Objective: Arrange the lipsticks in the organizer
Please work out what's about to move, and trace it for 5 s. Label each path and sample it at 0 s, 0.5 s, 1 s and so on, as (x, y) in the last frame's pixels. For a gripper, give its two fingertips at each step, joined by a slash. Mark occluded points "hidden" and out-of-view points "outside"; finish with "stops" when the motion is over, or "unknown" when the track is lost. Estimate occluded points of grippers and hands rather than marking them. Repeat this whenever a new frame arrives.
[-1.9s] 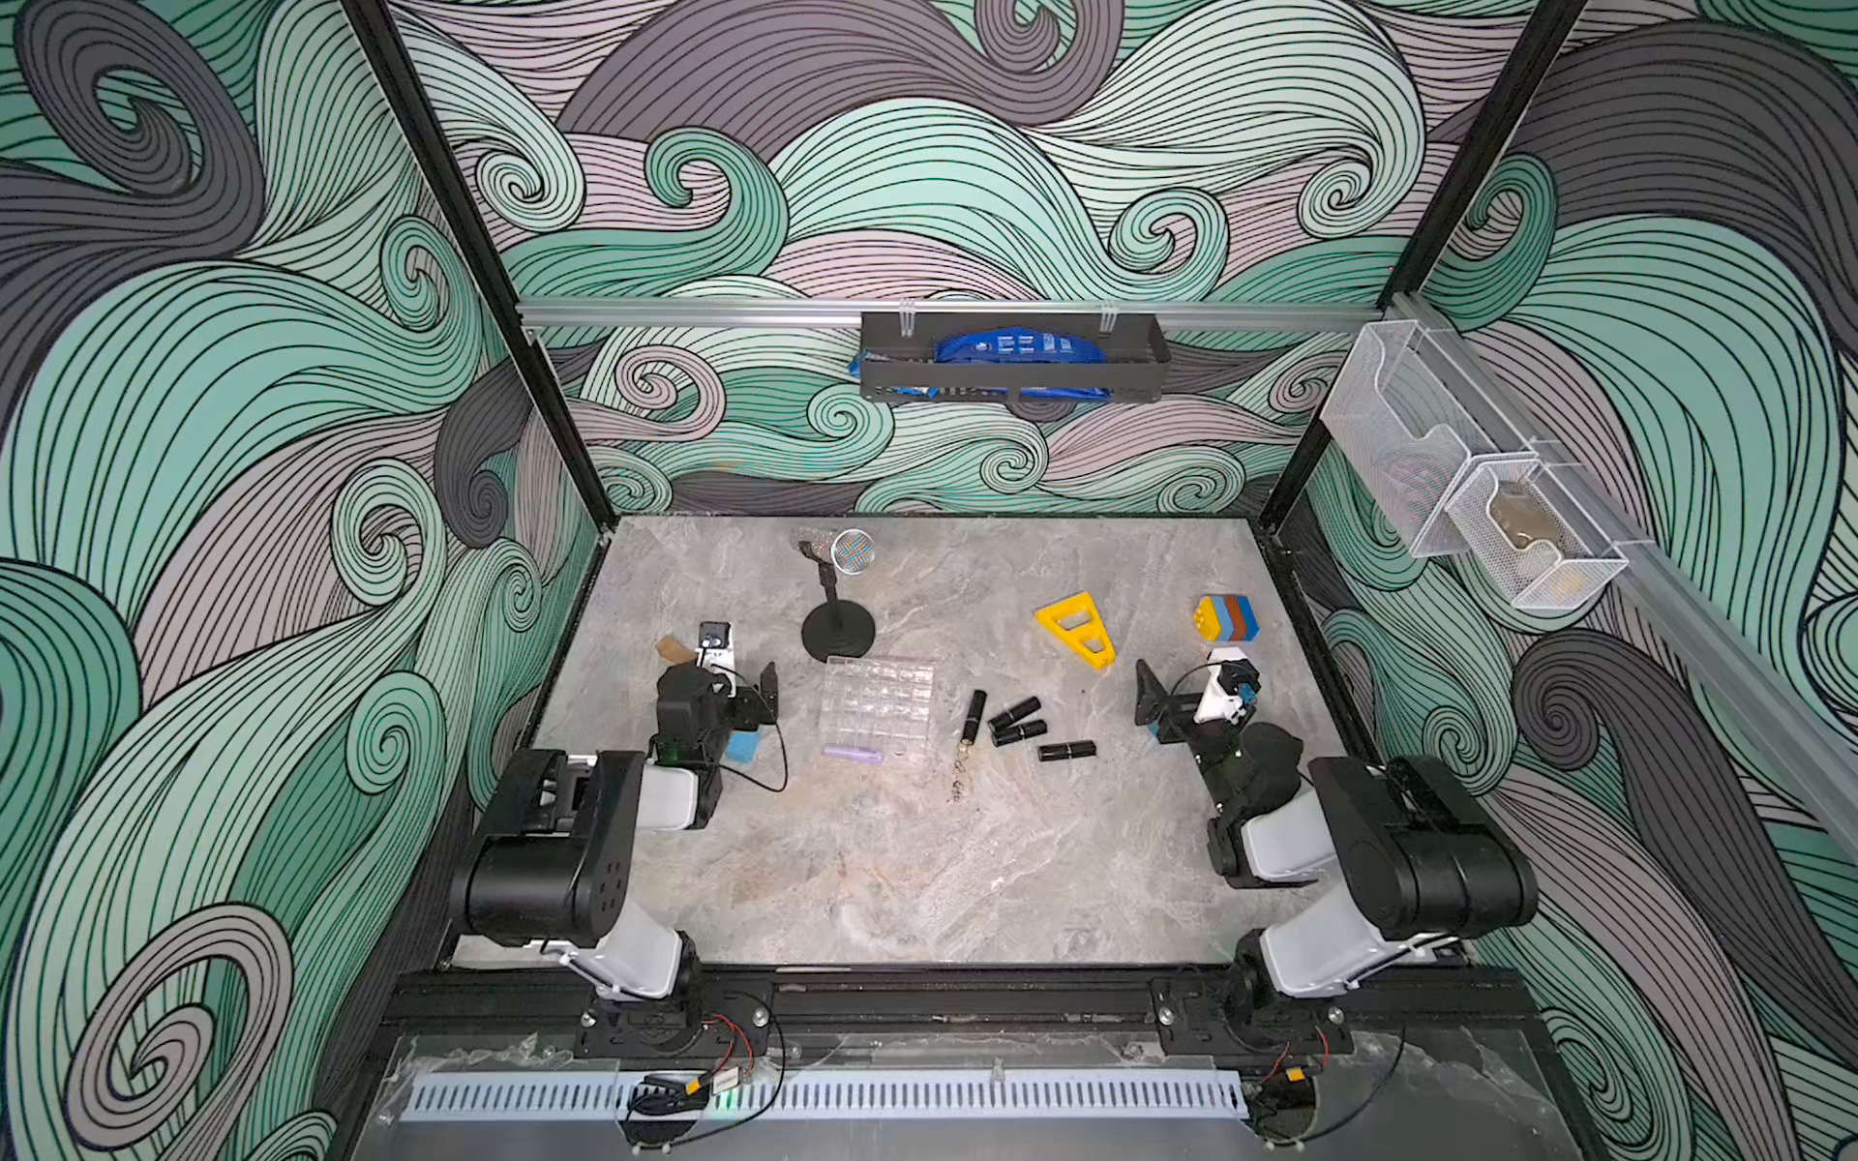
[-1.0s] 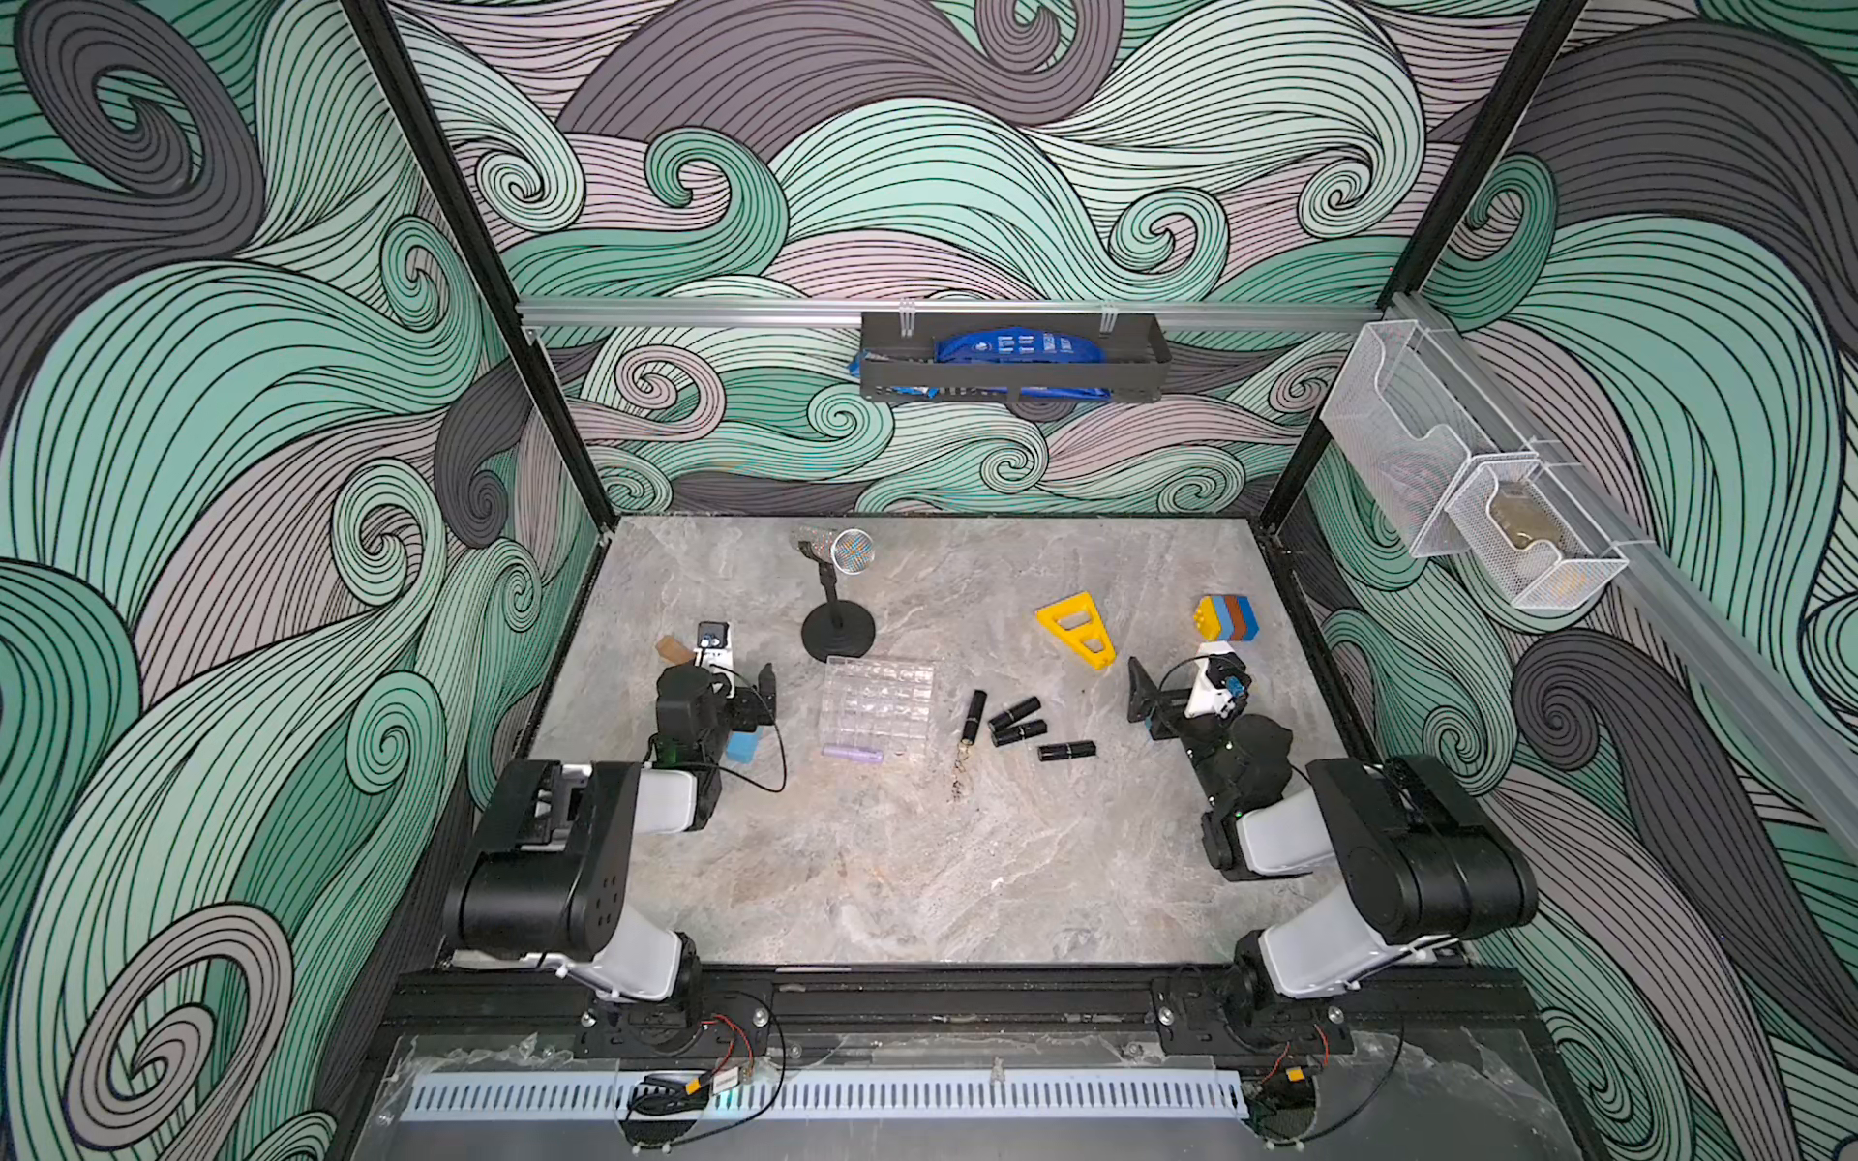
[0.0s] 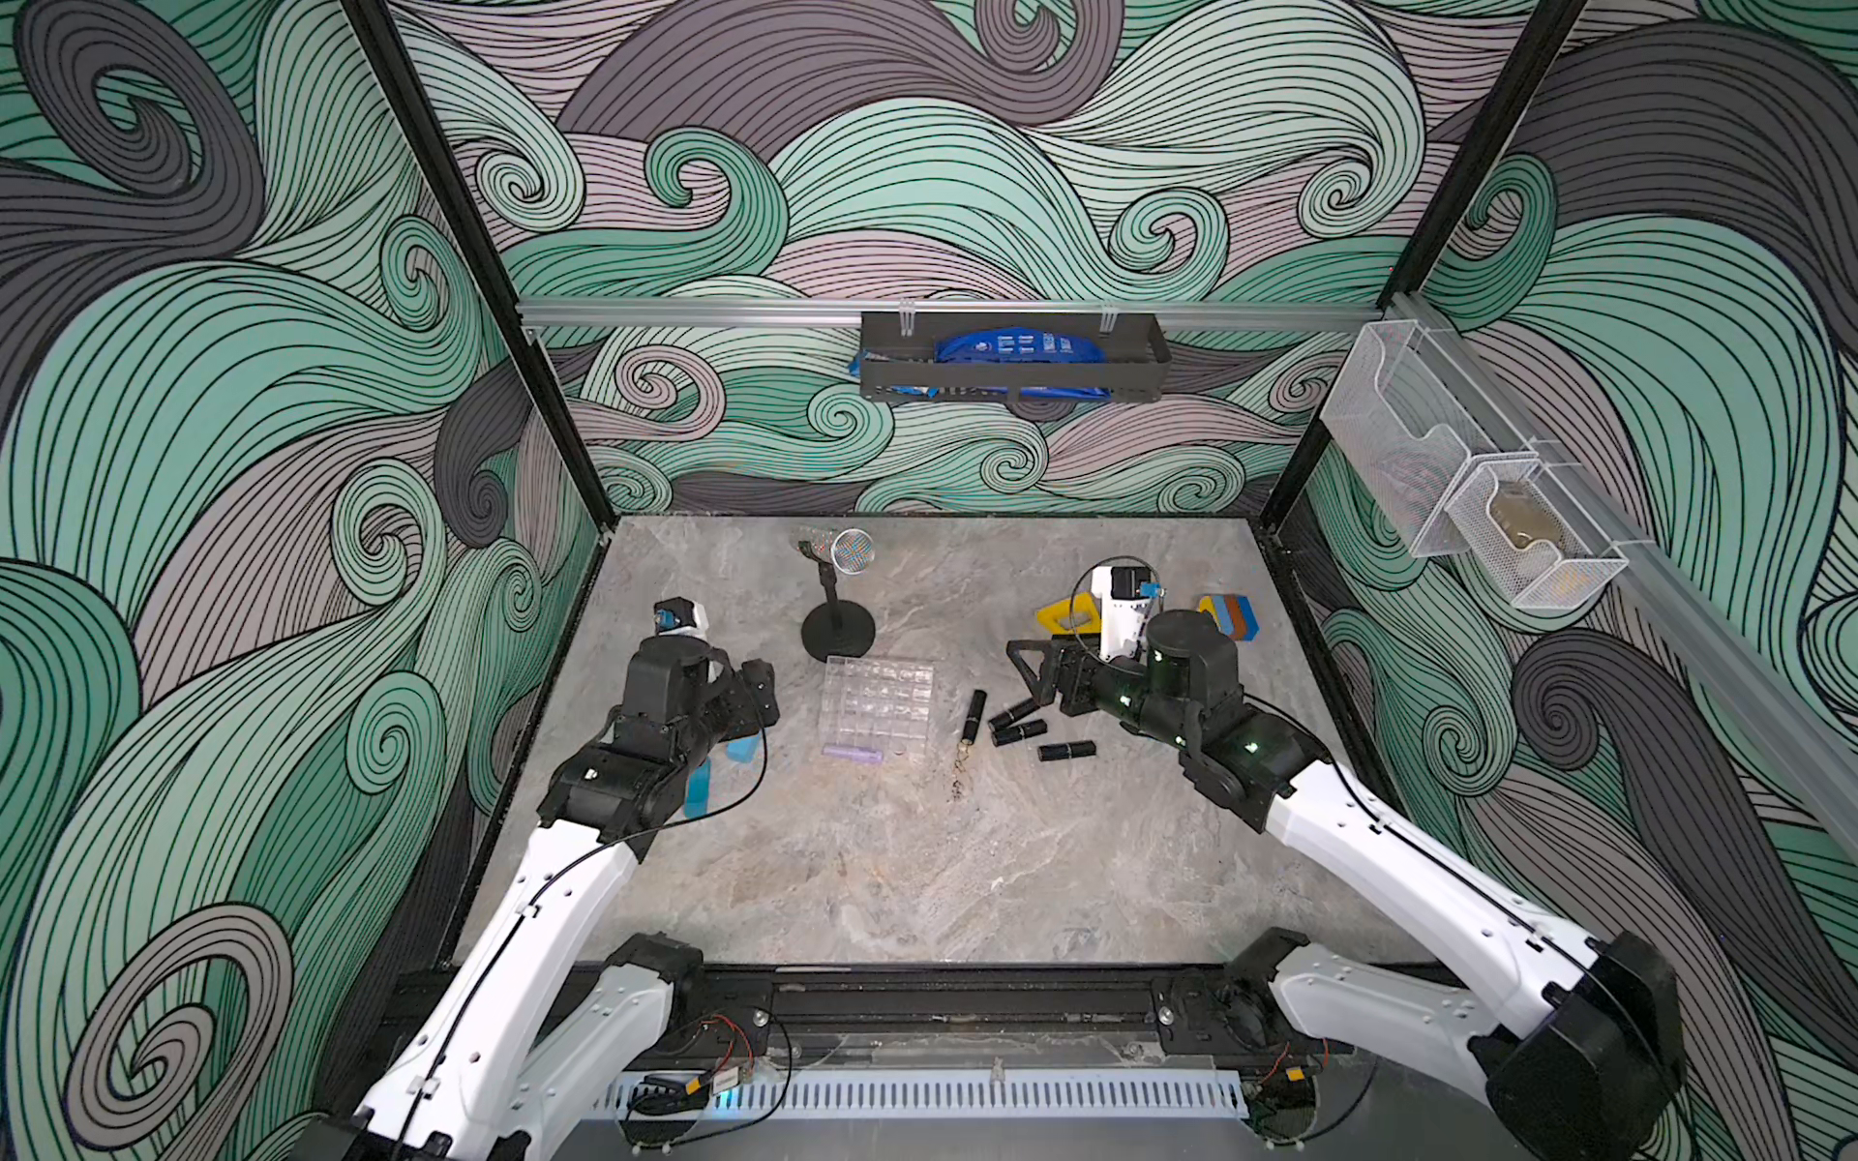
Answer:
robot's left gripper: (707, 688)/(772, 673) (768, 733)/(834, 733) (777, 734)/(841, 737) (767, 740)/(819, 733) (778, 765)/(817, 753) (782, 758)/(819, 745) (783, 759)/(818, 746) (783, 759)/(818, 746) (782, 761)/(816, 748) (773, 766)/(805, 752) (752, 739)/(788, 725)
robot's right gripper: (1008, 649)/(1050, 642) (1006, 689)/(1048, 685) (987, 688)/(1025, 684) (932, 748)/(957, 737) (888, 820)/(908, 802) (872, 805)/(898, 779) (875, 771)/(903, 746) (860, 761)/(887, 736) (847, 768)/(872, 744) (835, 777)/(858, 755) (828, 777)/(841, 766)

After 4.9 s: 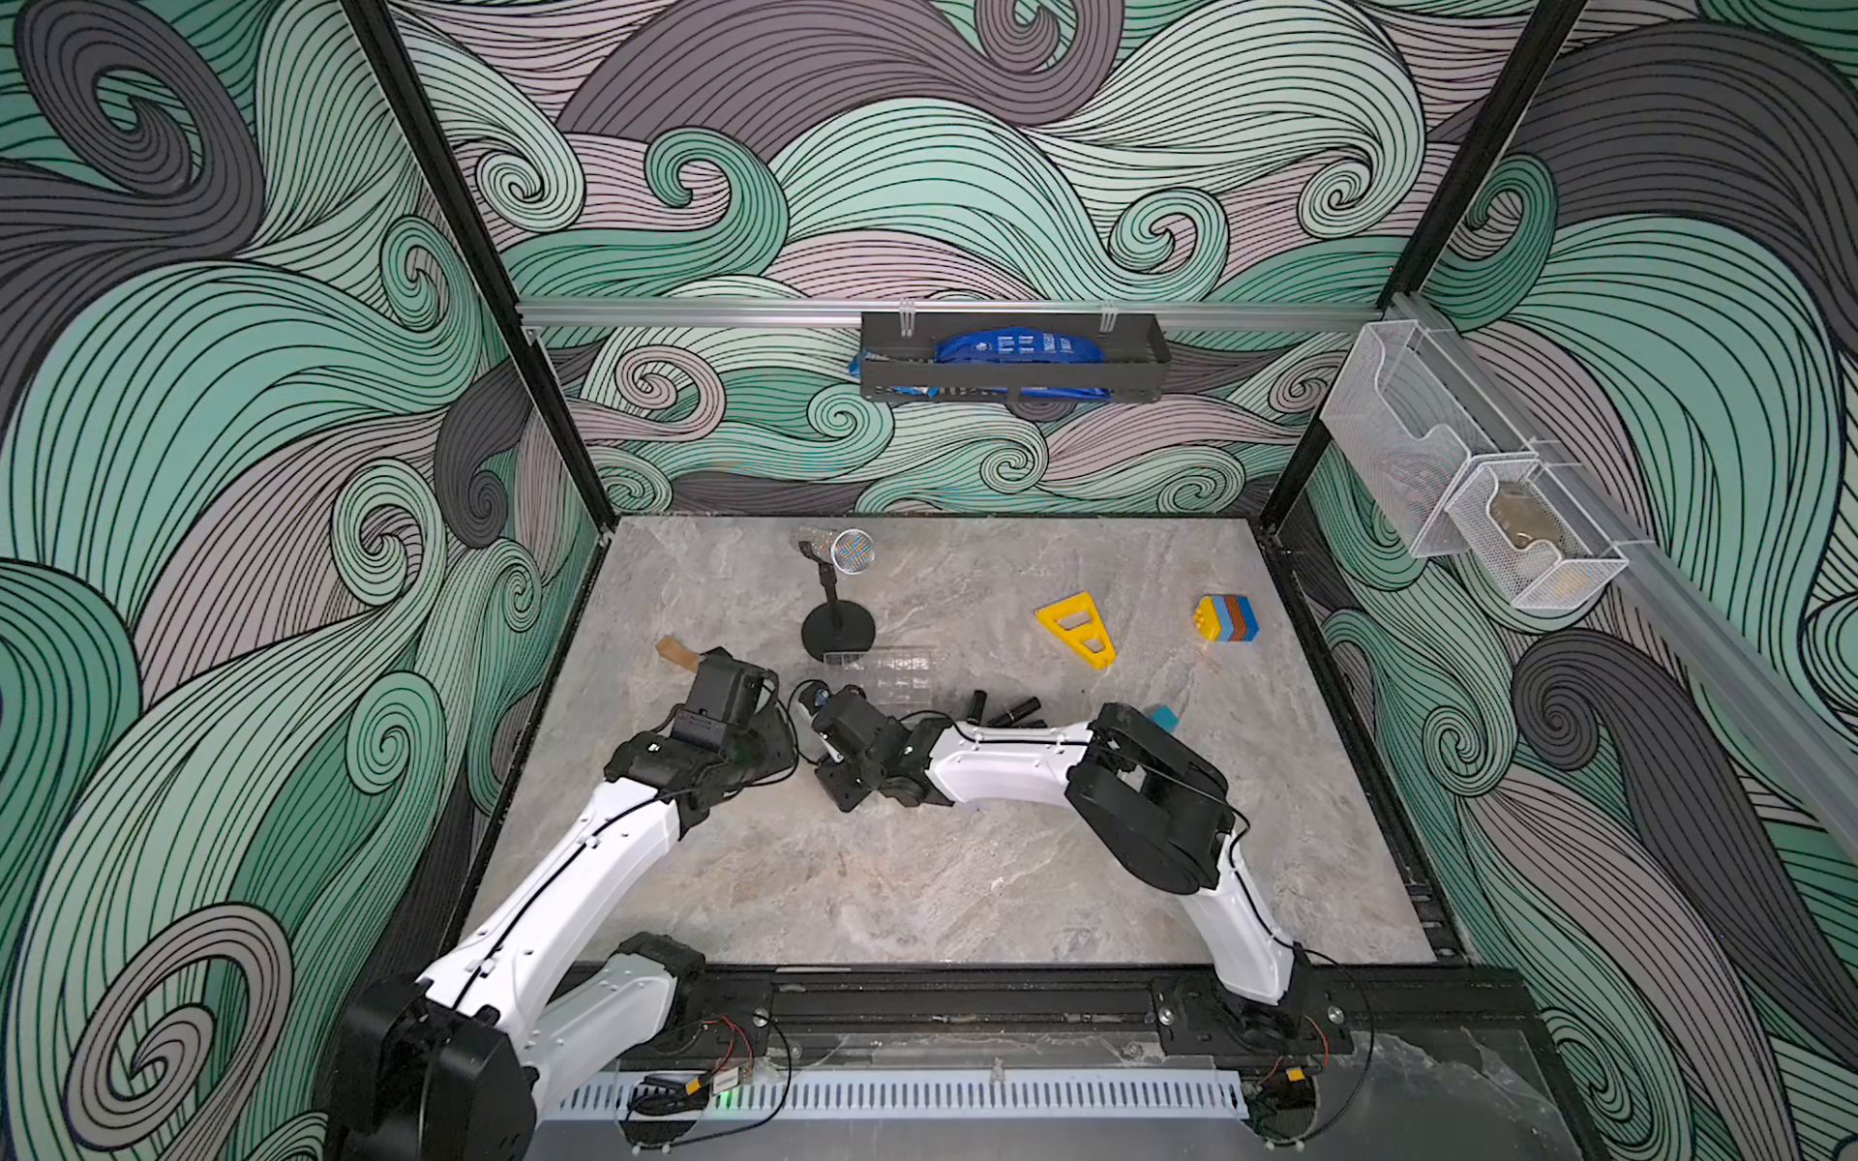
lilac lipstick: hidden hidden (946, 700) (939, 698) (935, 704) (935, 717) hidden hidden hidden hidden (943, 748)
robot's left gripper: (755, 750)/(789, 736) (772, 711)/(815, 701) (839, 754)/(886, 752) (875, 767)/(911, 765) (913, 743)/(935, 741) (910, 746)/(927, 744) (804, 765)/(831, 753) (799, 769)/(826, 757) (800, 770)/(827, 759) (875, 791)/(911, 788) (928, 774)/(949, 775)
robot's right gripper: (826, 771)/(840, 759) (851, 769)/(863, 759) (945, 713)/(955, 710) (940, 703)/(949, 702) (928, 714)/(935, 714) (926, 709)/(932, 710) (919, 803)/(931, 798) (915, 818)/(932, 807) (909, 807)/(926, 796) (940, 707)/(952, 705) (927, 717)/(936, 717)

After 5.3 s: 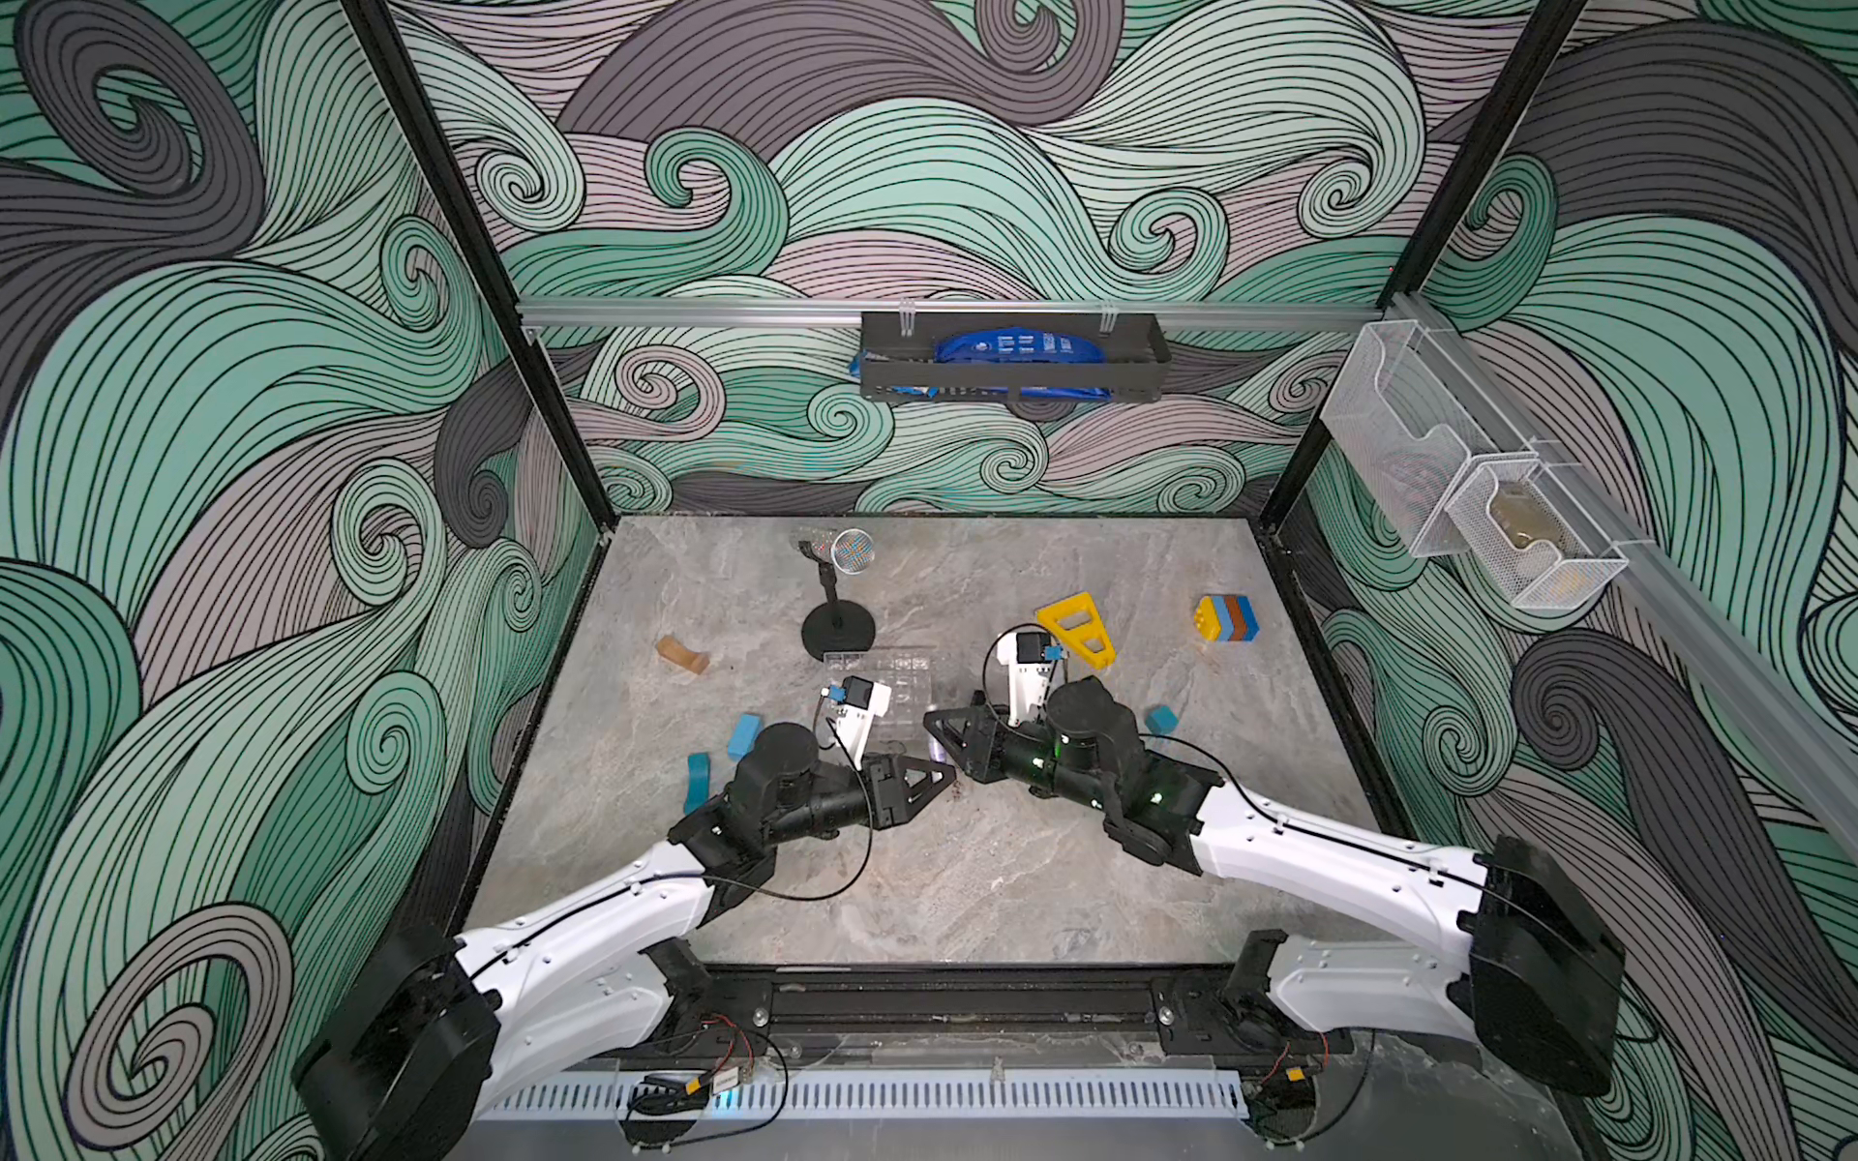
lilac lipstick: (938, 743) (932, 740) (926, 737) (928, 748) (932, 722) (941, 685) hidden hidden hidden hidden (833, 685)
robot's left gripper: (940, 774)/(954, 776) (943, 766)/(950, 768) (925, 762)/(935, 769) (924, 762)/(935, 770) (910, 751)/(936, 771) (736, 675)/(793, 671) (735, 700)/(790, 695) (733, 714)/(787, 708) stops
robot's right gripper: (925, 720)/(934, 719) (921, 717)/(939, 716) (937, 689)/(961, 687) (913, 731)/(930, 728) (922, 720)/(932, 719) (898, 664)/(909, 663) (832, 652)/(845, 648) (833, 648)/(845, 644) (832, 648)/(844, 643) (838, 641)/(851, 637) (829, 670)/(841, 666)

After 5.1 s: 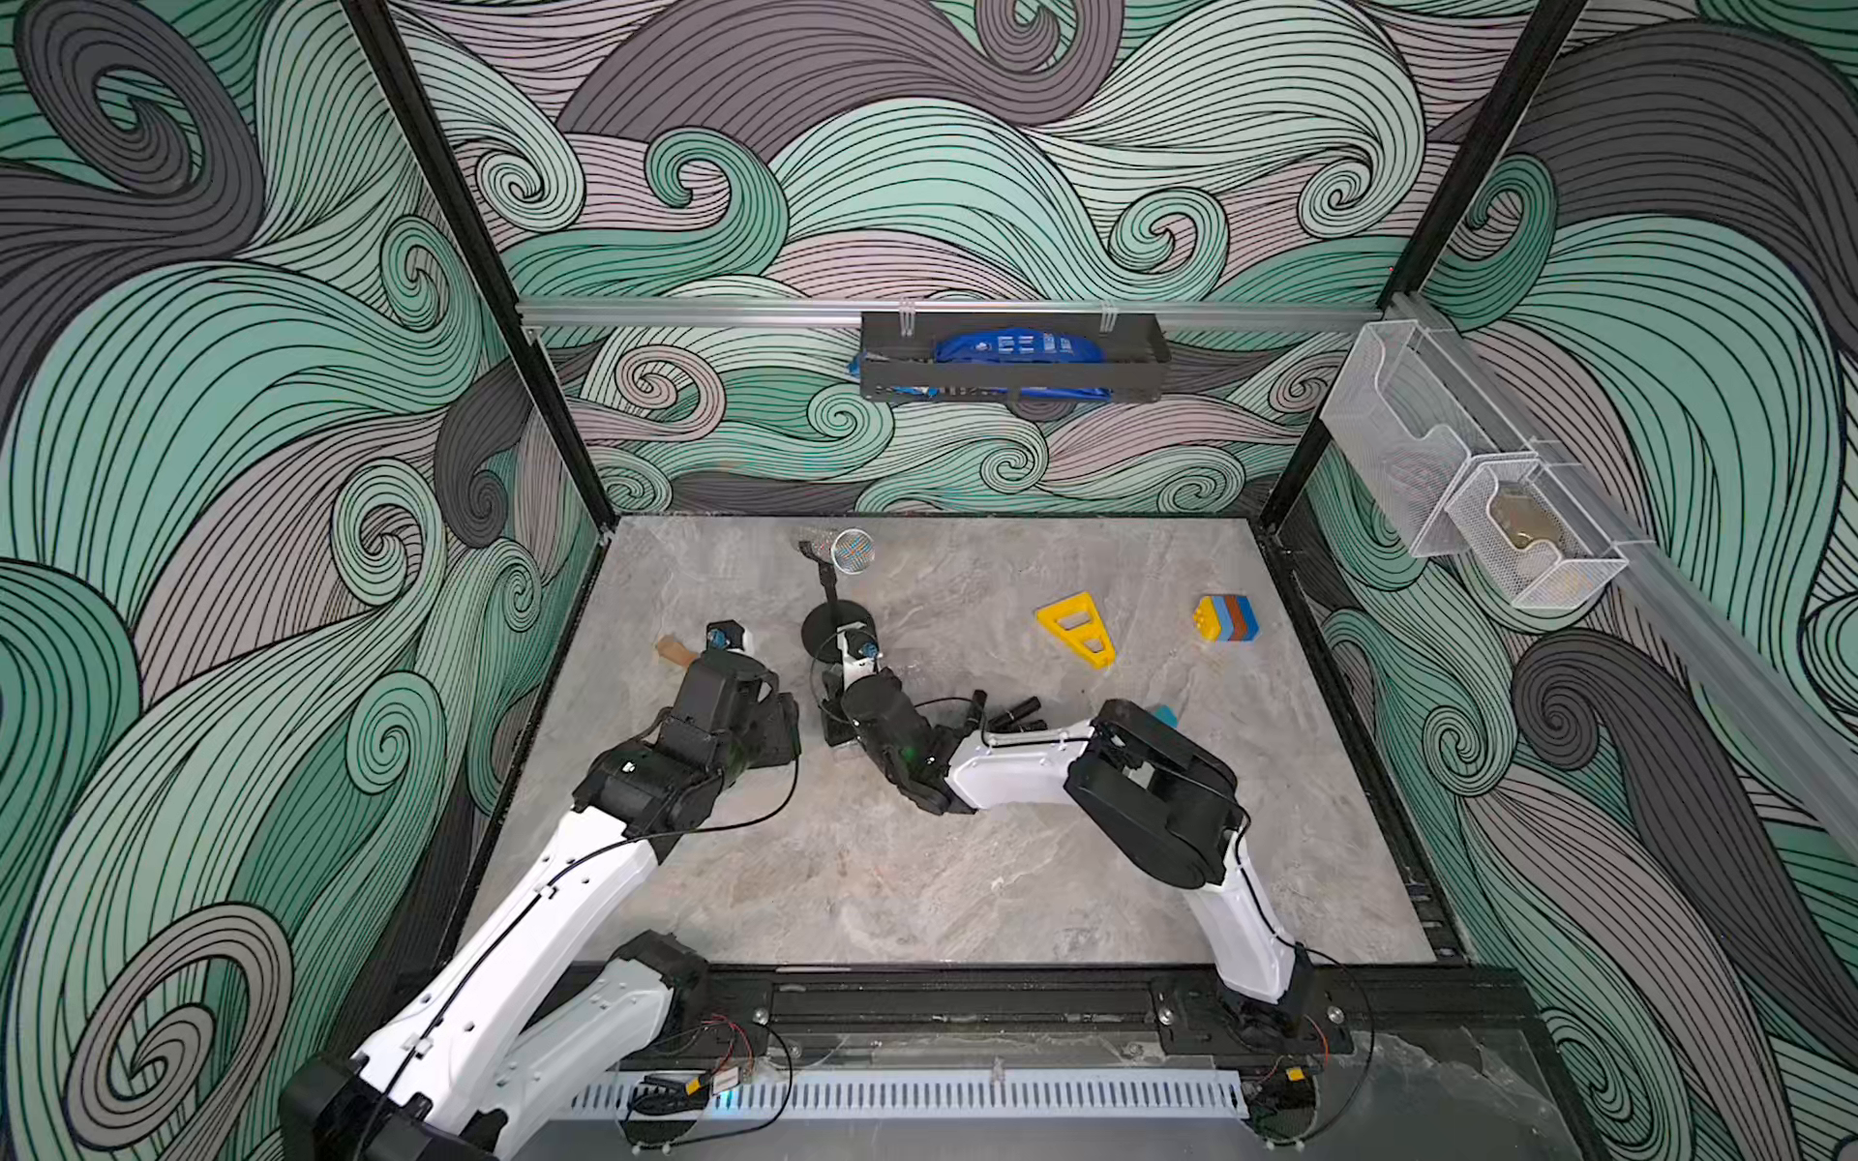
black lipstick: (972, 714) (972, 714) hidden (972, 714) (972, 714) (972, 714) (972, 711) (966, 697) (951, 698) (940, 696) (928, 695)
robot's left gripper: (744, 717)/(794, 710) (744, 716)/(793, 708) (766, 711)/(812, 707) (873, 751)/(915, 759) (850, 741)/(893, 746) (848, 740)/(891, 745) (825, 734)/(876, 735) (917, 748)/(944, 750) (966, 738)/(973, 741) (958, 742)/(963, 745) (920, 719)/(931, 726)
robot's right gripper: (827, 675)/(840, 671) (819, 683)/(849, 674) (888, 650)/(923, 649) (987, 681)/(1018, 685) (959, 706)/(987, 707) (958, 704)/(983, 705) (965, 694)/(980, 695) (959, 682)/(966, 680) (943, 684)/(945, 680) (937, 686)/(939, 682) (944, 637)/(966, 634)

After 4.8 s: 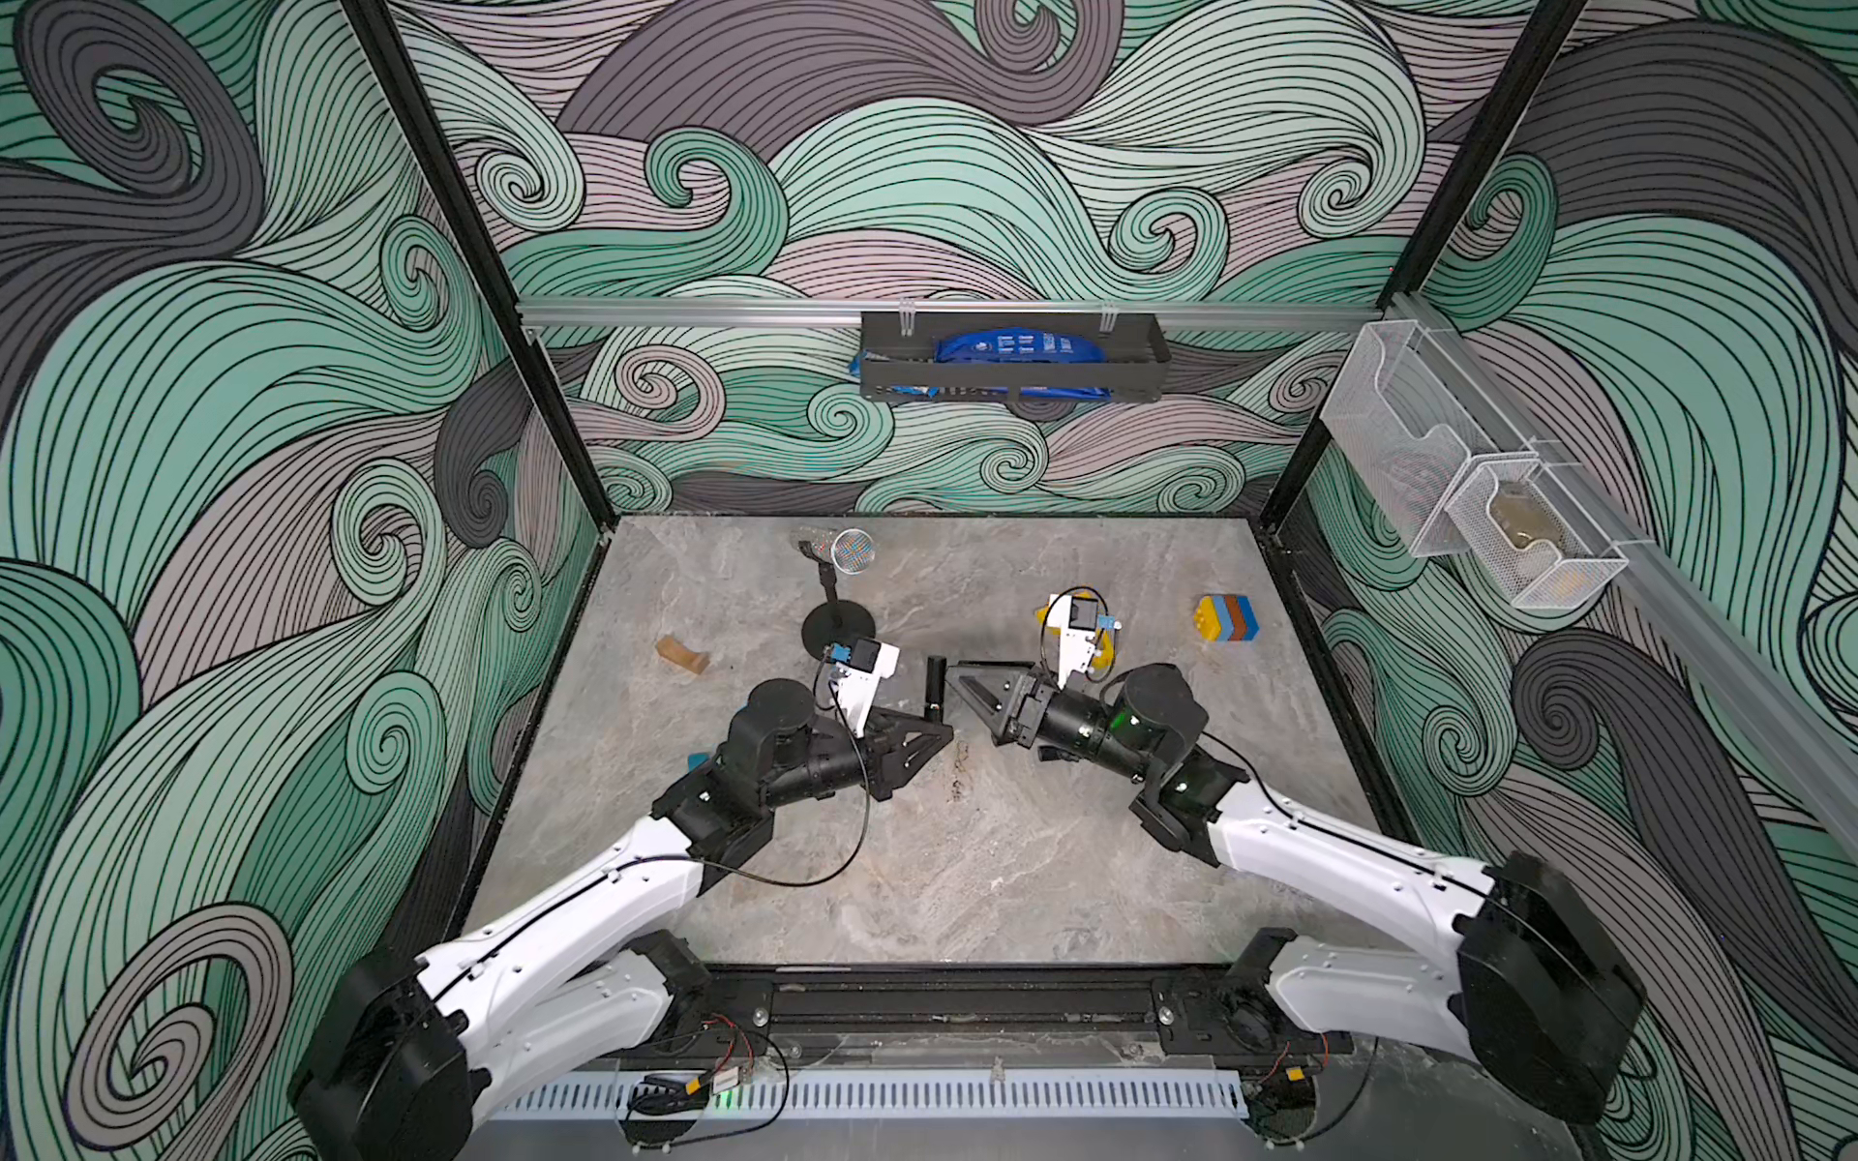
black lipstick: (935, 691) (917, 702) (923, 702) (920, 705) (927, 716) (931, 734) (932, 743) (915, 702) (906, 697) stops
robot's left gripper: (940, 728)/(949, 733) (903, 732)/(915, 742) (900, 730)/(912, 742) (892, 735)/(905, 746) (898, 726)/(930, 754) (921, 753)/(936, 777) (929, 762)/(936, 776) (905, 729)/(916, 740) stops
robot's right gripper: (947, 672)/(957, 668) (933, 646)/(964, 643) (920, 682)/(944, 683) (912, 698)/(922, 700) (940, 693)/(946, 687) (943, 720)/(942, 707) (940, 731)/(936, 717) (938, 683)/(949, 668) (915, 675)/(939, 671) (905, 686)/(919, 687) (907, 684)/(914, 687)

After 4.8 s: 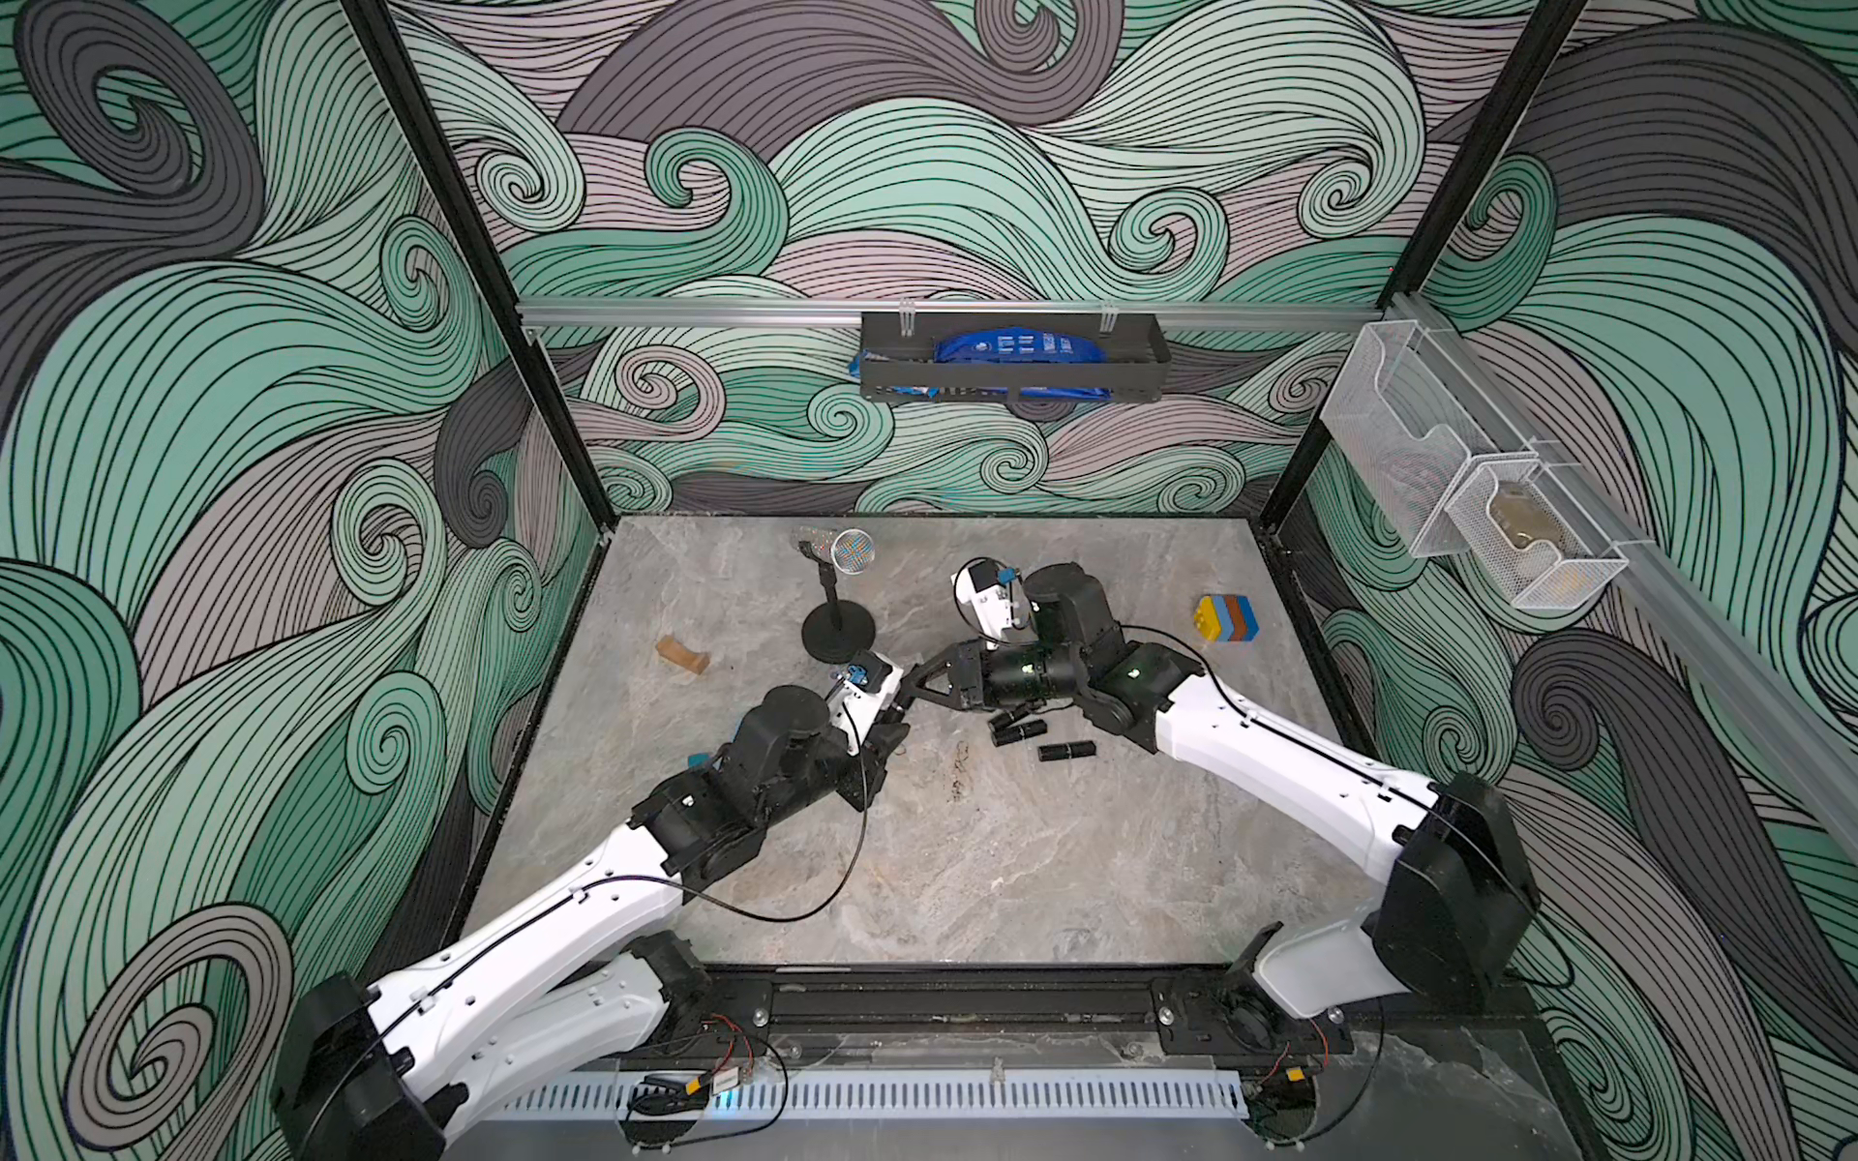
black lipstick: (906, 697) (907, 680) (908, 663) (886, 666) (857, 675) stops
robot's left gripper: (894, 719)/(907, 730) (881, 717)/(907, 736) (780, 693)/(821, 697) (761, 721)/(800, 716) (750, 726)/(789, 719) (750, 726)/(787, 718) (750, 725)/(787, 718) (811, 719)/(854, 724) (931, 722)/(966, 742) (988, 705)/(1017, 727) (1006, 703)/(1032, 724)
robot's right gripper: (904, 685)/(912, 687) (907, 680)/(915, 682) (931, 666)/(937, 669) (866, 648)/(880, 646) (854, 660)/(868, 656) (848, 663)/(862, 659) (838, 666)/(868, 658) (968, 647)/(996, 649) (1058, 675)/(1078, 683) (1066, 683)/(1086, 690) (1071, 696)/(1090, 702)

